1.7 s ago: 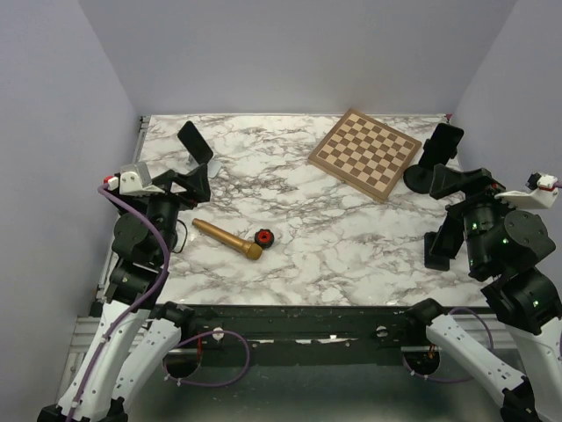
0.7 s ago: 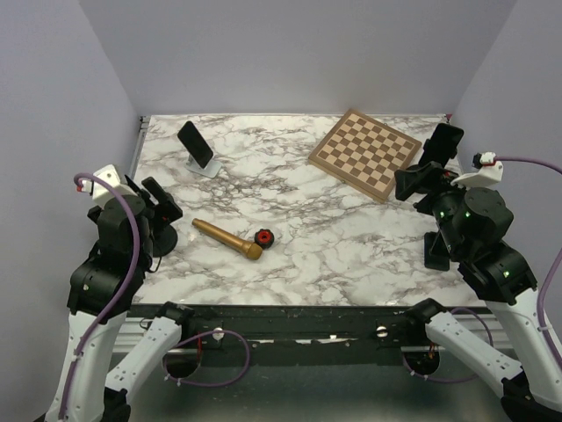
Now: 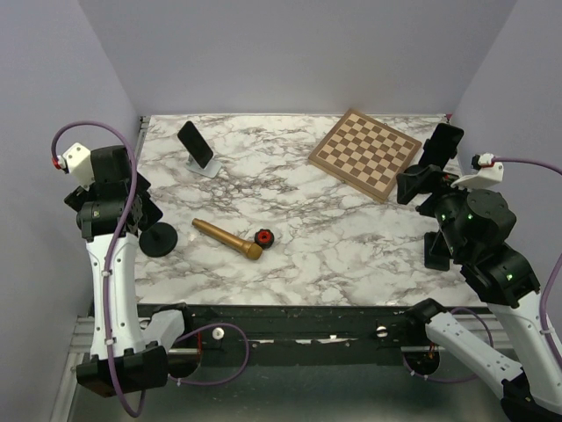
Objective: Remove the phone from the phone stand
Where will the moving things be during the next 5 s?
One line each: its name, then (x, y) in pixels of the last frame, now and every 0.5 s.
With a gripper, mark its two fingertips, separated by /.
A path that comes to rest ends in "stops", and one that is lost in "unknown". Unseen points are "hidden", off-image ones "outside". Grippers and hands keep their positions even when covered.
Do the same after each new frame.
black round-base clamp stand: (153, 230) (153, 230) (153, 230) (153, 230) (153, 230) (154, 231) (155, 232) (161, 228) (201, 223) (255, 221) (283, 233)
black phone with teal edge: (142, 204) (142, 204) (142, 204) (142, 204) (142, 204) (142, 206) (145, 209) (150, 206) (188, 202) (241, 201) (276, 214)
robot's left gripper: (104, 211)/(129, 185) (106, 203)/(131, 179) (107, 200)/(132, 176) (109, 203)/(131, 180) (110, 202)/(129, 182) (109, 205)/(130, 185) (116, 209)/(138, 191) (122, 206)/(147, 190) (148, 192)/(175, 183) (215, 178)/(240, 181) (304, 211)/(330, 223)
robot's right gripper: (400, 173)/(432, 181) (400, 174)/(433, 181) (399, 173)/(432, 180) (398, 172)/(430, 179) (387, 170)/(419, 177) (345, 182)/(373, 186) (337, 185)/(363, 191) (332, 188)/(357, 195) (332, 189)/(357, 196) (335, 187)/(360, 194) (359, 186)/(388, 193)

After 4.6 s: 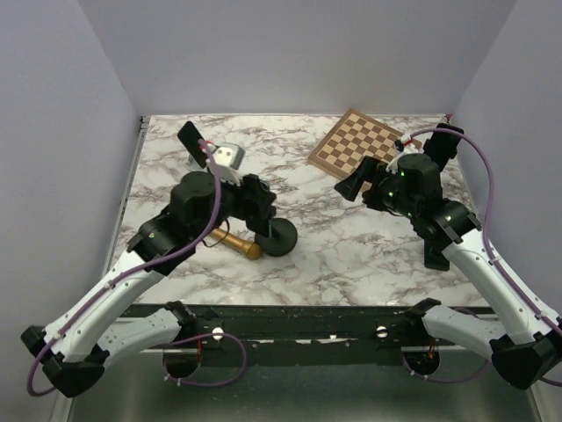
black round-base clamp stand: (273, 227) (287, 235) (301, 244) (312, 250) stops
black phone with teal edge: (261, 209) (282, 216) (303, 222) (318, 227) stops
robot's left gripper: (249, 186)/(274, 193) (309, 210)/(335, 221) (308, 207)/(335, 214) (305, 202)/(339, 209) (270, 208)/(297, 219) (279, 230)/(296, 237) (296, 226)/(306, 231) (302, 227)/(307, 230) (303, 226)/(306, 228) (300, 227)/(302, 228) (299, 226)/(299, 226)
robot's right gripper: (337, 186)/(362, 193) (365, 189)/(395, 195) (366, 195)/(395, 202) (356, 204)/(385, 211) (331, 215)/(350, 212) (319, 221)/(329, 217) (317, 216)/(322, 213) (316, 217)/(319, 215) stops

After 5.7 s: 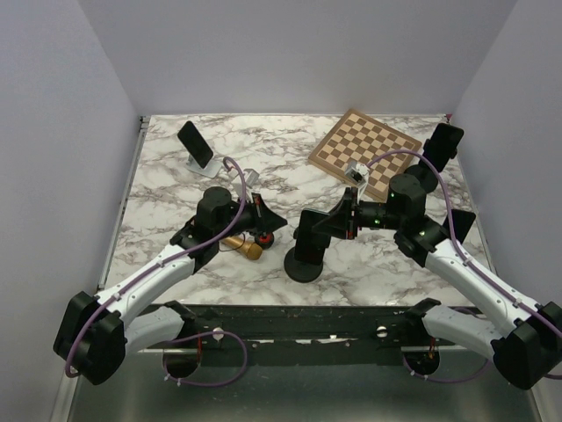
black round-base clamp stand: (306, 255) (305, 257) (305, 258) (305, 257) (316, 253) stops
black phone with teal edge: (312, 236) (312, 239) (312, 239) (312, 240) (310, 242) (309, 213) (301, 182) (286, 170) (271, 171) (266, 177) (263, 179)
robot's left gripper: (288, 221)/(288, 221) (278, 231)/(288, 237) (283, 233)/(291, 240) (289, 230)/(296, 237) (290, 231)/(295, 234) (270, 217)/(284, 224) (205, 156)/(235, 159) (193, 149)/(228, 153) (189, 149)/(224, 153) stops
robot's right gripper: (313, 228)/(313, 226) (312, 230)/(312, 228) (312, 231)/(312, 229) (311, 231)/(311, 229) (312, 235)/(312, 233) (314, 202)/(314, 201) (306, 163)/(307, 163) (283, 157)/(286, 157) (269, 166)/(271, 166) (260, 172)/(262, 172) (263, 170)/(266, 171)

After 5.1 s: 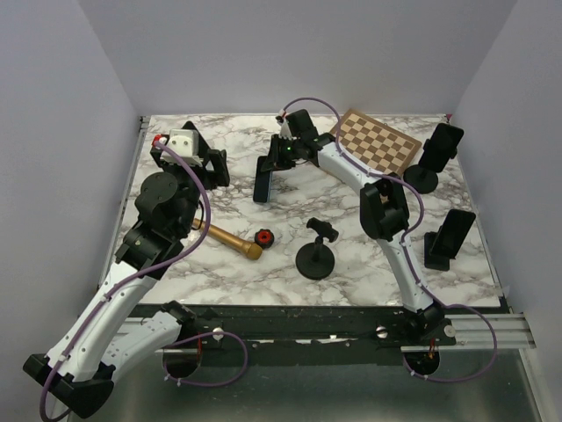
black round-base clamp stand: (316, 250) (316, 250) (316, 250) (316, 250) (316, 250) (316, 250) (316, 250) (316, 250) (307, 256) (298, 263) (293, 267)
black phone with teal edge: (263, 179) (260, 184) (257, 190) (256, 193) stops
robot's right gripper: (264, 170)/(266, 170) (261, 174)/(264, 175) (255, 183)/(260, 185) (249, 179)/(265, 183) (270, 178)/(294, 180) (303, 186)/(331, 187) (317, 198)/(340, 196) (311, 226)/(328, 221) (316, 240)/(325, 236) (305, 249)/(308, 245) (294, 260)/(306, 245)

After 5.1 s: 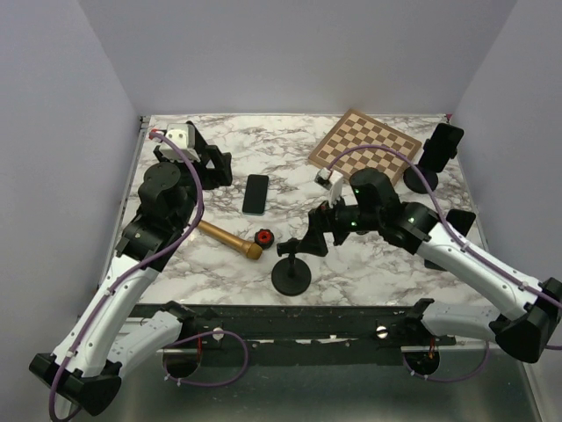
black phone: (195, 144) (195, 144) (195, 144) (195, 144) (195, 144) (195, 144) (195, 144) (195, 143) (195, 142) (227, 140) (269, 153)
robot's left gripper: (197, 153)/(228, 153) (204, 154)/(236, 153) (180, 157)/(207, 147) (174, 151)/(192, 143) (175, 144)/(187, 138) (180, 136)/(187, 131) (180, 136)/(186, 130) (181, 136)/(185, 132) (182, 134)/(184, 132) (187, 119)/(187, 119) (279, 148)/(279, 148)
robot's right gripper: (298, 248)/(313, 231) (332, 218)/(357, 213) (353, 223)/(374, 220) (346, 227)/(368, 225) (344, 227)/(365, 223) (340, 226)/(361, 223) (339, 226)/(360, 223) (336, 225)/(355, 223) (336, 226)/(355, 224) (335, 227)/(354, 226) (348, 220)/(366, 219)

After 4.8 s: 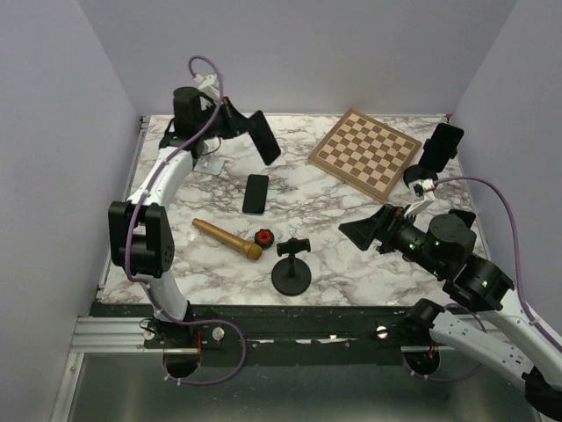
black phone: (263, 138) (280, 185) (282, 197) (285, 198) (284, 201) stops
robot's left gripper: (251, 123)/(251, 123) (283, 169)/(283, 169) (283, 178)/(283, 178) (290, 179)/(290, 179) (286, 181)/(287, 181) (279, 180)/(286, 179) (275, 179)/(288, 178) (253, 131)/(275, 135) (239, 147)/(264, 151) stops
robot's right gripper: (341, 224)/(361, 223) (348, 221)/(366, 220) (346, 224)/(364, 223) (347, 225)/(365, 225) (347, 225)/(365, 225) (346, 225)/(364, 225) (337, 225)/(358, 226) (328, 226)/(353, 229) (328, 215)/(356, 222) (380, 181)/(405, 198) (461, 174)/(479, 202)

